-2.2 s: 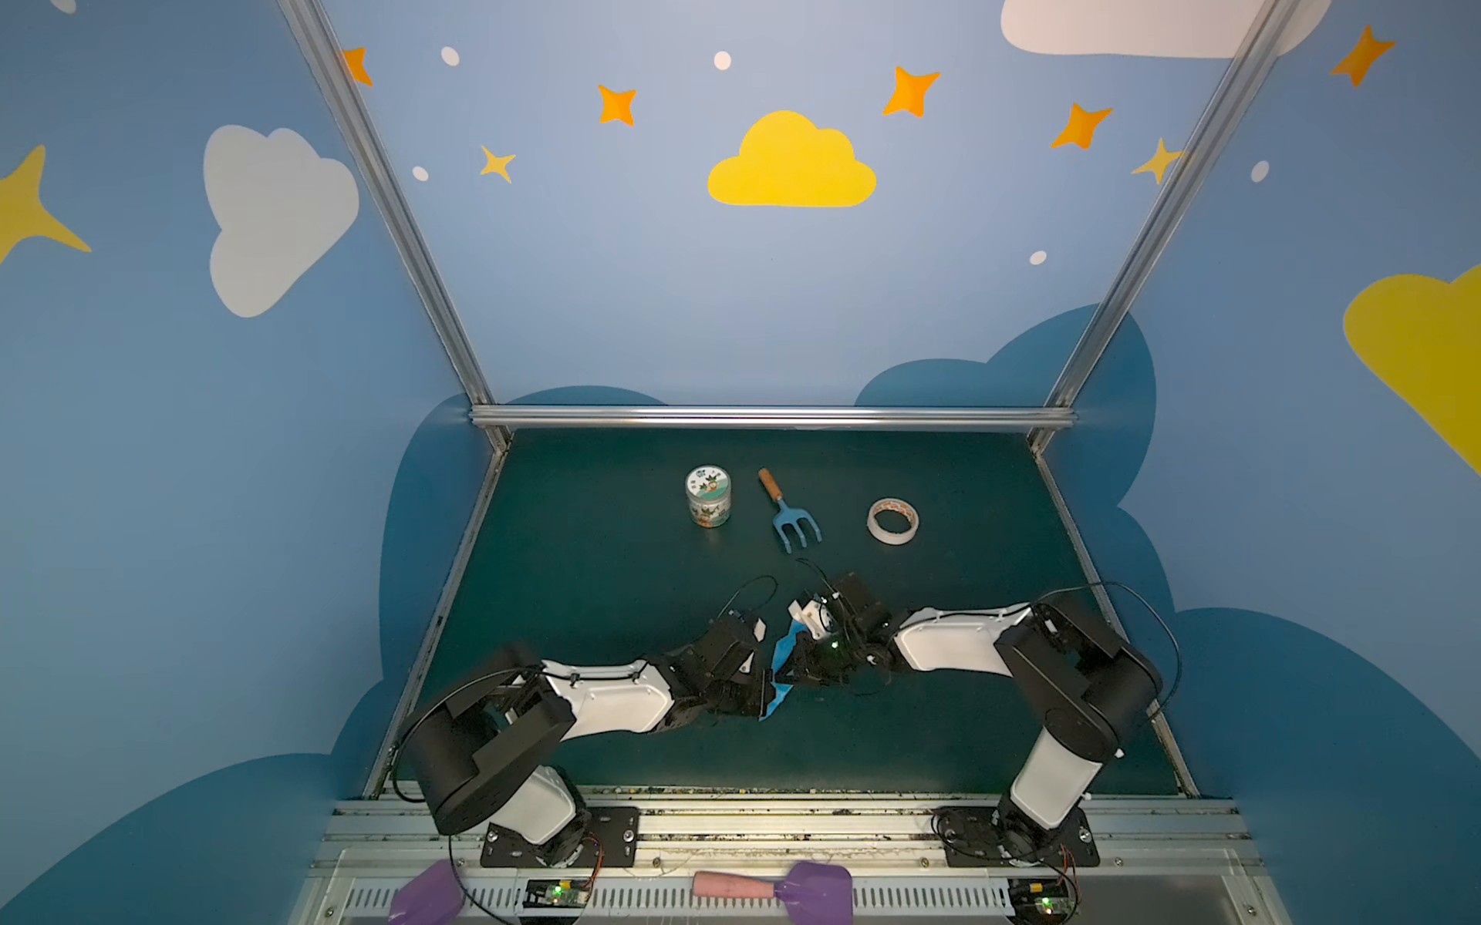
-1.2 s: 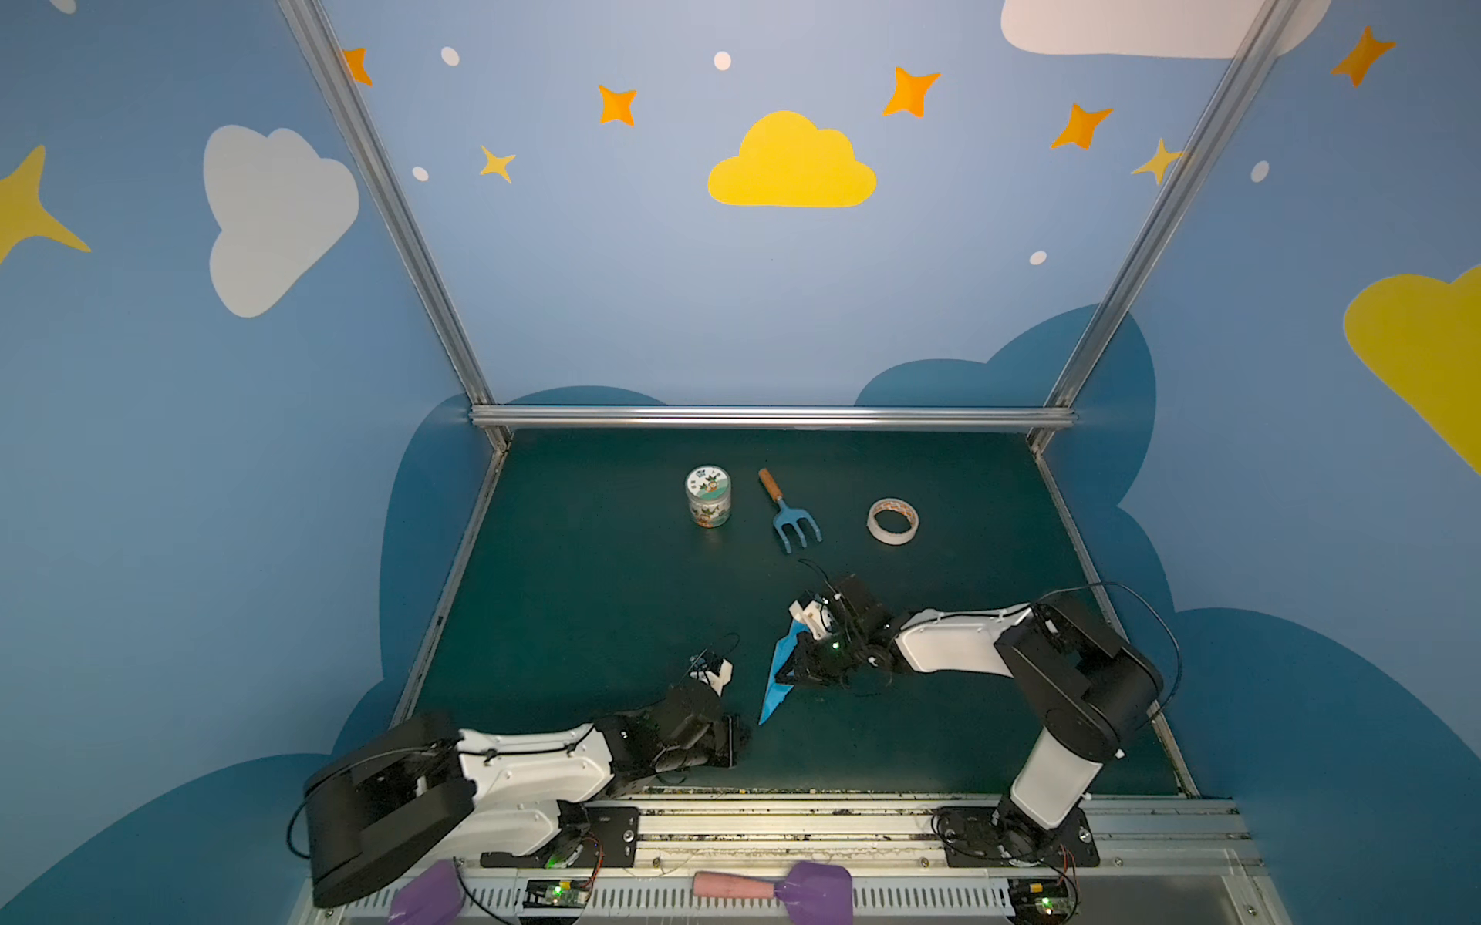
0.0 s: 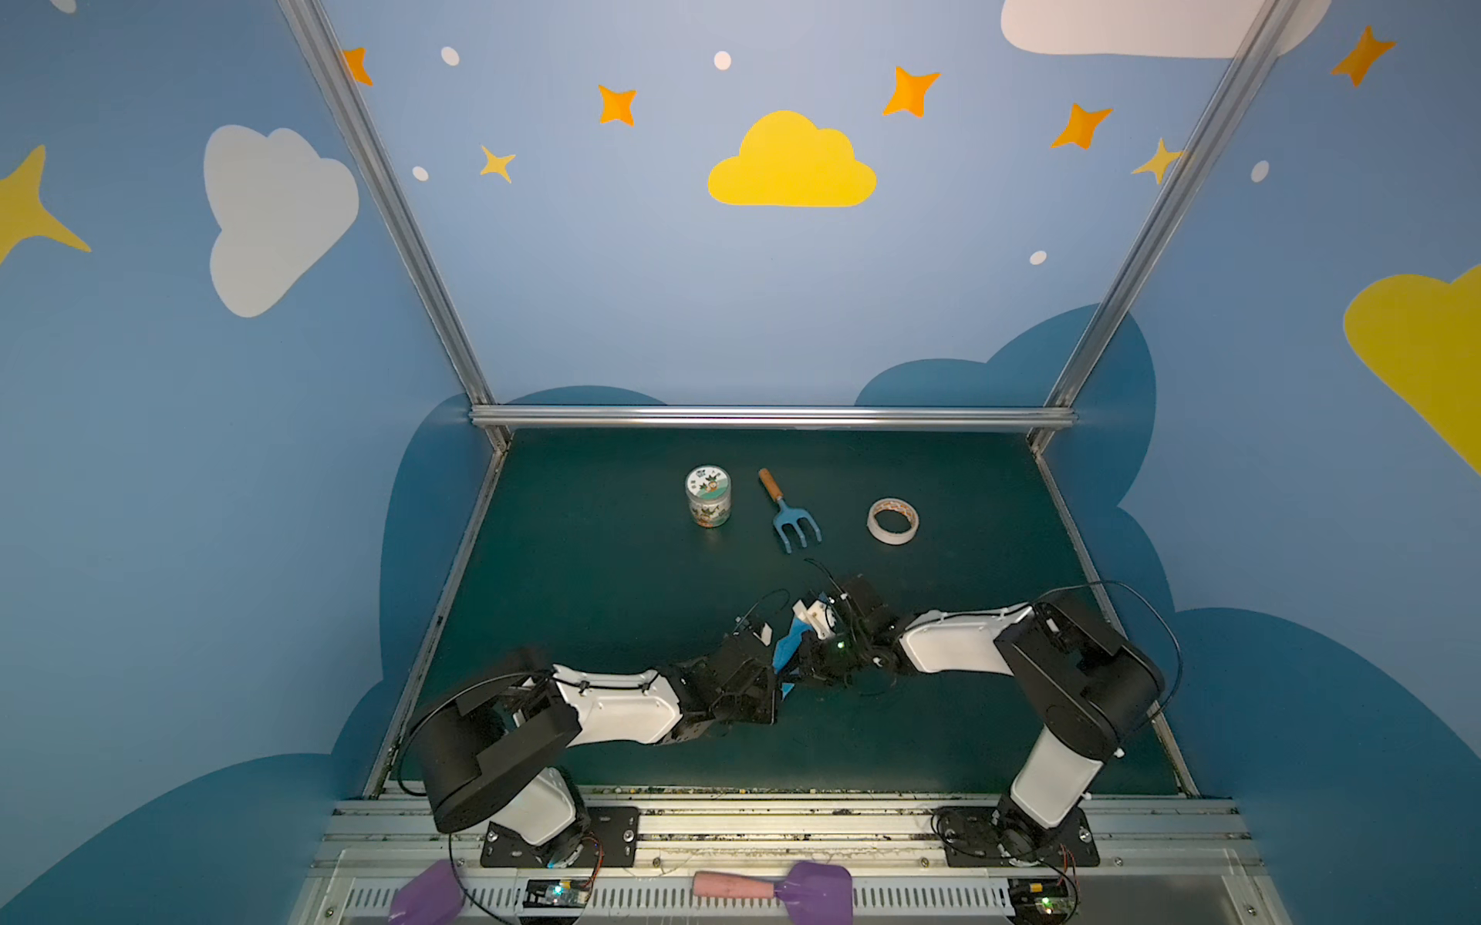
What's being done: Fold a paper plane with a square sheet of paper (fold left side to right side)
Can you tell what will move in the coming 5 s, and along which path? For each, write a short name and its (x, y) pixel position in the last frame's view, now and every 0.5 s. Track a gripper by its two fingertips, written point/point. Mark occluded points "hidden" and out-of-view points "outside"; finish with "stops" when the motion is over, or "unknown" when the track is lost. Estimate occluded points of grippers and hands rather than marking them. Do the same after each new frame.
left gripper: (775, 705)/(775, 712) (773, 705)/(773, 712) (773, 705)/(773, 712) (772, 707)/(772, 714) (771, 710)/(771, 717) (771, 710)/(771, 717) (771, 710)/(771, 717) (770, 710)/(770, 717) (769, 710)/(769, 717) (762, 718)/(762, 725) (752, 725)/(752, 732)
right gripper: (780, 673)/(782, 680) (789, 664)/(791, 671) (799, 662)/(801, 669) (827, 643)/(829, 650) (863, 620)/(865, 627) (801, 652)/(803, 659) (796, 680)/(798, 687) (800, 669)/(802, 676) (804, 659)/(806, 666) stops

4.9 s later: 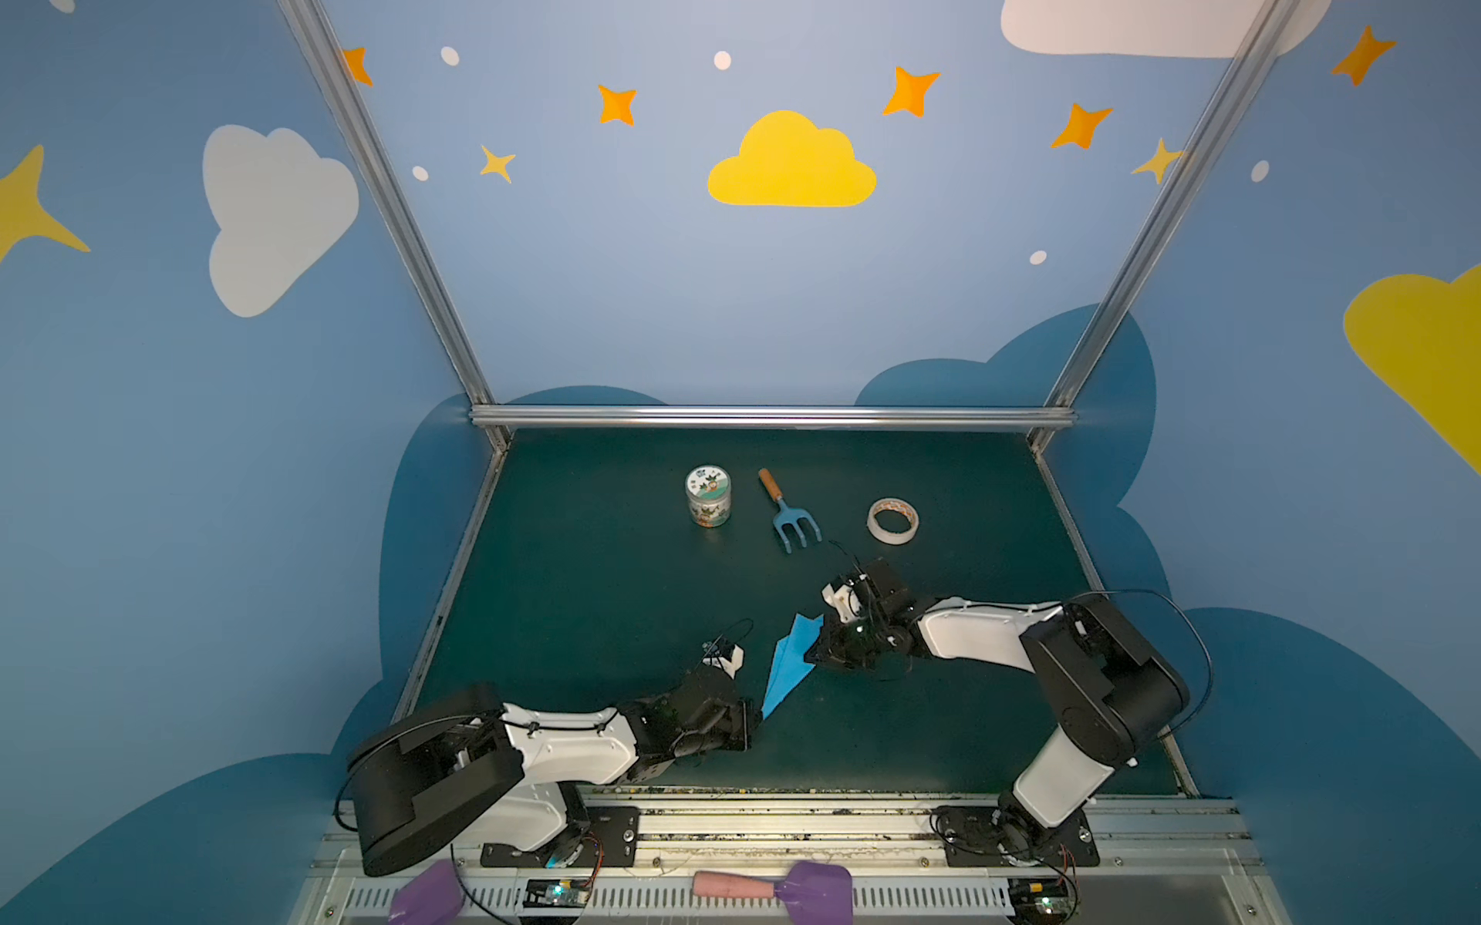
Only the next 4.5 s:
blue paper: (796, 657) (798, 657) (798, 657) (797, 656) (792, 651) (769, 639) stops
left gripper: (754, 728)/(754, 735) (741, 710)/(741, 717) (758, 669)/(758, 678) (796, 651)/(794, 661) (794, 648)/(794, 657) (775, 651)/(783, 655) (774, 661)/(784, 664) (787, 645)/(796, 647) (798, 606)/(810, 608) (606, 587)/(620, 590)
right gripper: (805, 654)/(808, 661) (815, 640)/(818, 647) (838, 654)/(841, 661) (840, 661)/(842, 668) (838, 657)/(840, 664) (847, 659)/(849, 666) (849, 665)/(852, 672) (849, 666)/(852, 673) (847, 622)/(849, 629) (949, 592)/(958, 599)

